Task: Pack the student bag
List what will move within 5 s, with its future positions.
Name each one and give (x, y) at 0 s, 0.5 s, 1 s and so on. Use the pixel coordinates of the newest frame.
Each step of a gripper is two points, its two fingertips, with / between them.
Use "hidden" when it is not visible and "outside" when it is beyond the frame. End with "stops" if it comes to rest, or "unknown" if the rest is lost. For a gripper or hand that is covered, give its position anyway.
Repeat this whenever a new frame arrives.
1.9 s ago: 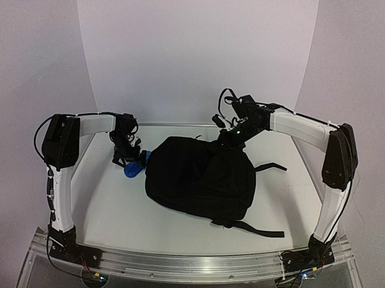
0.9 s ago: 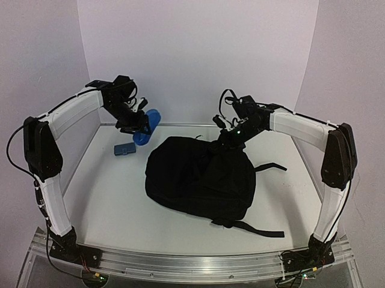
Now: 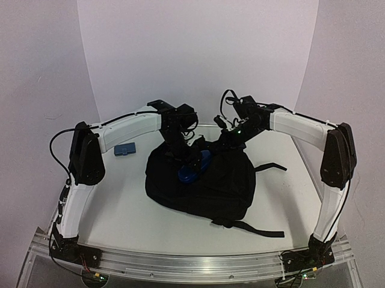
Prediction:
blue oval glasses case: (195, 167) (195, 167) (195, 168) (199, 168) (201, 170) (201, 170) (202, 169) (202, 169) (207, 167) (209, 168) (211, 169)
robot's left gripper: (186, 170)/(200, 173) (173, 168)/(192, 167) (181, 171)/(195, 163) (191, 169)/(199, 161) (194, 172)/(200, 165) (197, 167)/(200, 164) (193, 168)/(202, 159) (195, 173)/(202, 166) (203, 167)/(207, 162) (206, 174)/(214, 168) (196, 167)/(202, 163)
robot's right gripper: (211, 153)/(211, 153) (211, 153)/(211, 153) (211, 157)/(211, 157) (214, 161)/(214, 161) (213, 161)/(213, 161) stops

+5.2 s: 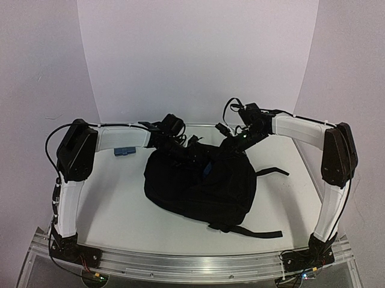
grey-blue wallet: (125, 149) (125, 149) (125, 149) (125, 149) (125, 149) (127, 150) (131, 151) (132, 152) (132, 152) (133, 152) (136, 154)
robot's left gripper: (201, 169)/(203, 167) (216, 173)/(219, 172) (167, 147)/(182, 138) (113, 136)/(131, 128) (113, 134)/(131, 131) (117, 146)/(132, 141) (122, 162)/(135, 155) (119, 135)/(136, 133) (124, 146)/(140, 142) (127, 150)/(141, 145) (128, 157)/(145, 155)

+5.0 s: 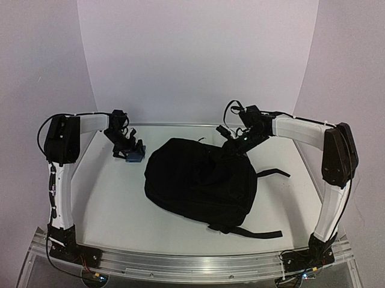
grey-blue wallet: (136, 154) (136, 154) (136, 154) (136, 155) (136, 156) (136, 156) (135, 157) (149, 146) (183, 139) (197, 164) (204, 169)
robot's left gripper: (127, 157)/(144, 154) (129, 159)/(144, 158) (128, 154)/(138, 153) (120, 154)/(139, 154) (123, 155)/(142, 146) (127, 161)/(145, 152) (128, 164)/(143, 157) (132, 142)/(143, 139) (191, 151)/(202, 151) (196, 173)/(207, 178) (197, 173)/(210, 179)

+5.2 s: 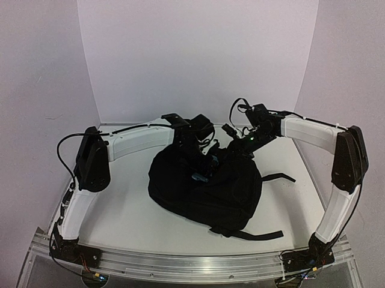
grey-blue wallet: (206, 169) (204, 169) (206, 169) (208, 170) (209, 170) (209, 171) (210, 171) (212, 171) stops
robot's left gripper: (199, 172)/(214, 179) (188, 168)/(208, 173) (185, 168)/(198, 166) (199, 169)/(209, 168) (194, 161)/(208, 162) (199, 172)/(209, 171) (205, 173)/(207, 173) (215, 181)/(215, 181) (196, 162)/(206, 161) (201, 166)/(208, 165) (213, 168)/(215, 168)

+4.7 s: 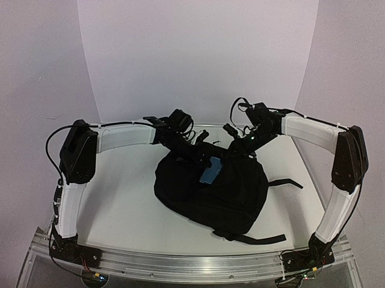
robot's left gripper: (205, 166)/(211, 166) (217, 169)/(218, 169) (218, 176)/(223, 175) (206, 165)/(214, 165) (210, 175)/(215, 175) (217, 176)/(217, 176) (213, 174)/(214, 174) (200, 160)/(211, 159) (208, 155)/(218, 154) (215, 166)/(222, 166) (203, 170)/(210, 170)
robot's right gripper: (220, 161)/(220, 161) (220, 161)/(220, 161) (219, 161)/(219, 161) (220, 157)/(226, 160) (251, 162)/(262, 164) (248, 182)/(255, 186) (242, 174)/(250, 182) (245, 147)/(251, 151) (239, 143)/(241, 146) (236, 142)/(238, 144) (230, 150)/(231, 151)

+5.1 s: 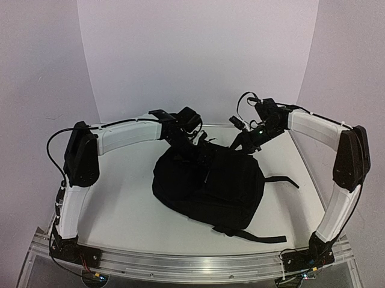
robot's left gripper: (198, 167)/(207, 167) (191, 164)/(202, 164) (203, 165)/(210, 164) (208, 167)/(216, 167) (191, 148)/(204, 147) (194, 147)/(206, 145) (192, 147)/(206, 145) (187, 146)/(207, 145) (175, 161)/(182, 161) (154, 157)/(172, 155) (182, 144)/(197, 145)
robot's right gripper: (226, 152)/(227, 153) (216, 161)/(217, 161) (216, 167)/(217, 167) (217, 158)/(219, 159) (222, 140)/(228, 140) (220, 150)/(224, 150) (221, 151)/(221, 151) (217, 154)/(217, 154) (215, 157)/(215, 157) (197, 161)/(197, 161) (200, 162)/(200, 162)

